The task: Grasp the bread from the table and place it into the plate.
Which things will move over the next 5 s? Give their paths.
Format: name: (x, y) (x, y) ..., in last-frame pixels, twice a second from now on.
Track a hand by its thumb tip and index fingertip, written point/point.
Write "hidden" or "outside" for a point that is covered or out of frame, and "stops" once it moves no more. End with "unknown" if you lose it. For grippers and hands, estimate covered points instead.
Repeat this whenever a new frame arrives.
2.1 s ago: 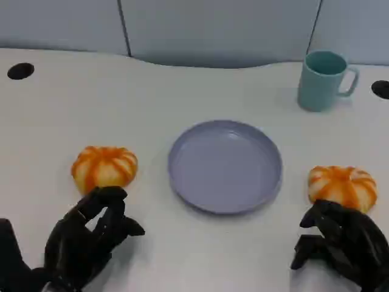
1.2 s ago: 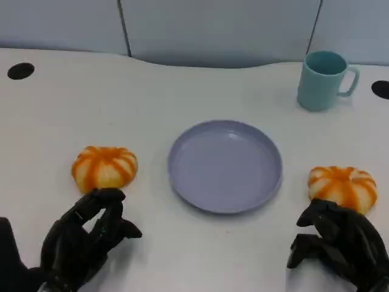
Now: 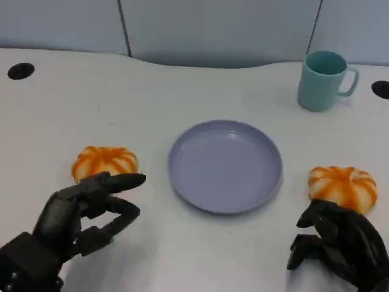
orange-striped bread roll: (105, 170) (105, 170) (105, 170) (105, 170) (105, 170) (105, 170) (105, 170) (107, 171) (109, 175) (114, 170) (121, 146)
left robot hand: (137, 212)/(143, 178) (131, 219)/(141, 156) (112, 185)/(127, 117) (103, 184)/(120, 127) (97, 185)/(118, 135) (96, 190)/(120, 143) (96, 192)/(115, 151) (99, 191)/(117, 155) (105, 193)/(118, 159) (115, 190)/(121, 157) (124, 169)/(126, 135)
right robot hand: (291, 267)/(300, 225) (290, 268)/(299, 226) (290, 266)/(298, 224) (289, 269)/(298, 226) (289, 270)/(298, 227) (291, 272)/(301, 228) (294, 276)/(304, 232) (296, 279)/(306, 233) (297, 280)/(307, 235) (298, 280)/(308, 235) (295, 278)/(305, 233)

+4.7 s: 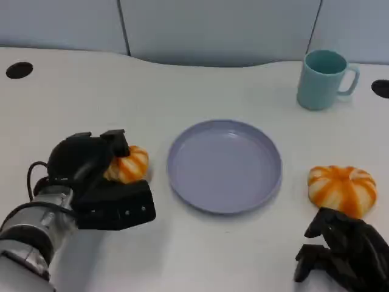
orange-striped bread roll: (118, 165) (123, 133) (167, 125) (206, 139) (218, 149) (219, 159) (215, 166) stops
left robot hand: (120, 186)/(124, 154) (126, 158)/(128, 122) (167, 151)/(173, 115) (201, 164)/(213, 130) (211, 173)/(226, 139) (211, 179)/(232, 145) (207, 176)/(231, 139) (207, 166)/(222, 122) (207, 156)/(212, 106) (192, 164)/(188, 119) (172, 182)/(161, 142)
right robot hand: (298, 280)/(308, 235) (294, 277)/(303, 232) (292, 275)/(302, 231) (286, 275)/(296, 231) (282, 276)/(292, 232) (279, 277)/(289, 233) (278, 276)/(289, 233) (279, 275)/(290, 232) (279, 273)/(291, 231) (282, 272)/(294, 230) (285, 271)/(297, 228)

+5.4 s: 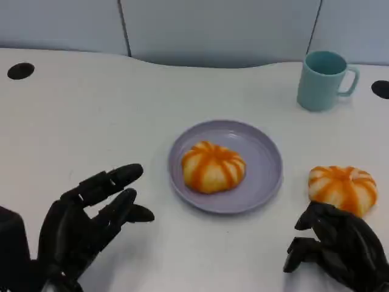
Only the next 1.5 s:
left robot hand: (152, 217)/(141, 169) (146, 244)/(135, 200) (145, 249)/(136, 207) (146, 249)/(137, 207)
right robot hand: (287, 270)/(298, 228) (287, 270)/(298, 227) (291, 271)/(301, 228) (295, 273)/(305, 229)

